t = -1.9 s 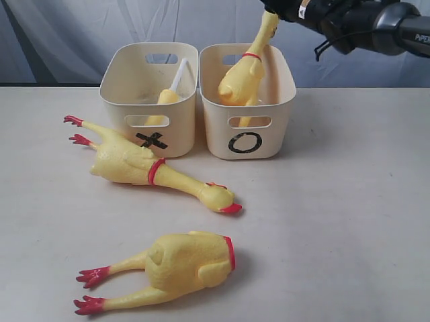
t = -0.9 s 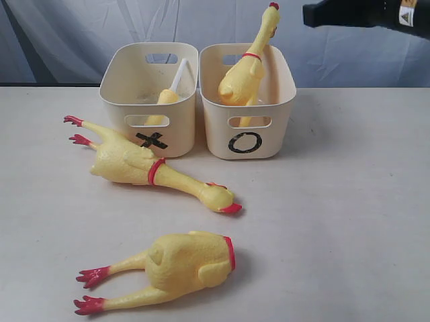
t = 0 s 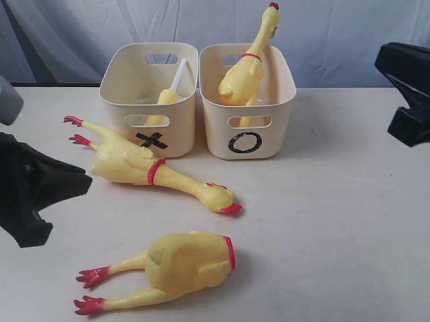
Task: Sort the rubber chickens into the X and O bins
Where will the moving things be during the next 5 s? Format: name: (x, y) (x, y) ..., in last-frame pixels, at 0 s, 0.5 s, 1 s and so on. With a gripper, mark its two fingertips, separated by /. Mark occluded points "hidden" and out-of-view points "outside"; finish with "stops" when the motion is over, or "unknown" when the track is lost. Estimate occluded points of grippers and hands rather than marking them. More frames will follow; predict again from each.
headless rubber chicken: (173, 270) (173, 270) (173, 270) (173, 270) (174, 276) (176, 292) (191, 207) (195, 55) (162, 26) (150, 17) (151, 35)
robot's left gripper: (82, 177)/(88, 185) (132, 211)/(145, 259) (167, 219)/(180, 272) (173, 239)/(185, 286) (175, 248)/(183, 281) (177, 271)/(181, 305) (187, 184)/(199, 212) (181, 37)/(206, 60) outside outside (130, 20)/(154, 21)
robot's right gripper: (385, 54)/(385, 54) (405, 61)/(405, 61) (397, 81)/(397, 81) (397, 81)/(397, 81) (397, 81)/(397, 81) (397, 81)/(397, 81) (397, 81)/(397, 81) (397, 81)/(397, 81) (397, 81)/(397, 81) (396, 80)/(396, 80) (393, 75)/(393, 75)

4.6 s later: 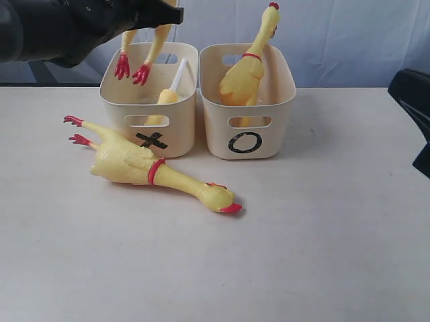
headless rubber chicken: (150, 17) (151, 39) (159, 60) (162, 73) (165, 85) (166, 90) stops
robot's left gripper: outside (135, 30)/(159, 32) (148, 50)/(170, 57) (150, 67)/(171, 74) (144, 49)/(173, 60) (138, 14)/(139, 14) (83, 23)/(84, 23) (33, 92)/(33, 92) (1, 186)/(1, 186) outside outside
robot's right gripper: (396, 79)/(396, 79) (393, 75)/(393, 75) (393, 75)/(393, 75) (393, 75)/(393, 75) (393, 75)/(393, 75) (389, 79)/(389, 79) (375, 97)/(375, 97) (327, 136)/(327, 136) (280, 127)/(280, 127) (215, 152)/(215, 152) (179, 190)/(199, 163)

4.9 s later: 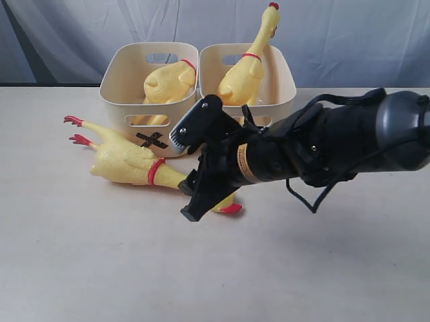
whole rubber chicken: (143, 168) (143, 168) (143, 168) (141, 169) (129, 178) (73, 109) (122, 24) (228, 19) (255, 15) (266, 13) (275, 14)
robot's right gripper: (181, 189)/(201, 162) (178, 184)/(197, 158) (188, 200)/(205, 173) (187, 196)/(196, 182) (174, 208)/(182, 194) (124, 160)/(137, 149) (149, 61)/(167, 54) (209, 6)/(227, 2) outside outside outside

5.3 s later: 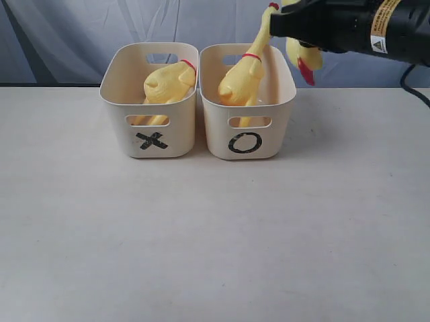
whole rubber chicken: (246, 74) (246, 74) (246, 74) (246, 74) (246, 74) (246, 74) (246, 74) (246, 74) (255, 72) stops
whole rubber chicken: (289, 15) (265, 37) (278, 23) (280, 25) (267, 46) (254, 66) (244, 76) (239, 82) (255, 79) (252, 80) (245, 82)
cream bin marked O: (247, 102) (247, 102) (247, 102) (247, 102) (247, 102) (247, 102) (247, 102) (247, 102) (257, 97) stops
robot's right gripper: (283, 14)/(300, 13) (288, 82)/(305, 76) (307, 54)/(325, 46) (312, 52)/(329, 43) (307, 50)/(326, 44) (281, 92)/(297, 88) (269, 95)/(286, 91) (260, 105)/(276, 101) (293, 98)/(308, 92) (265, 109)/(280, 105) (252, 118)/(267, 115)

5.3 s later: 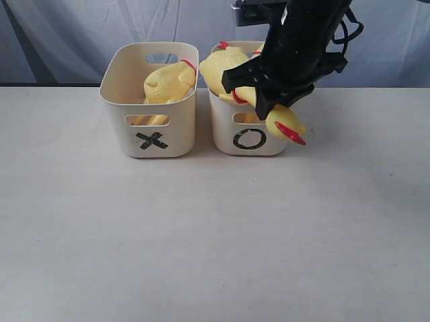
whole rubber chicken: (241, 84) (242, 68) (242, 58) (241, 68) (242, 79) (246, 84) stops
robot's right gripper: (259, 116)/(274, 112) (262, 101)/(277, 98) (256, 78)/(271, 77) (254, 96)/(268, 94) (255, 113)/(271, 111) (248, 117)/(278, 112) (248, 85)/(281, 81) (336, 27)/(337, 27) (378, 44)/(379, 44) (429, 103)/outside outside

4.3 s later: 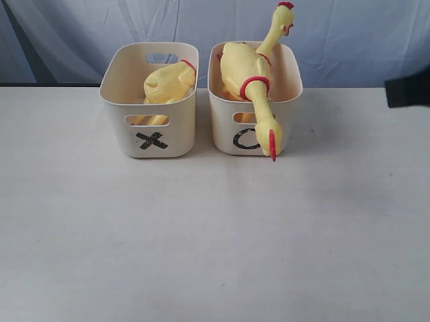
robot's right gripper: (409, 87)/(409, 87) outside outside outside outside outside outside outside outside outside outside

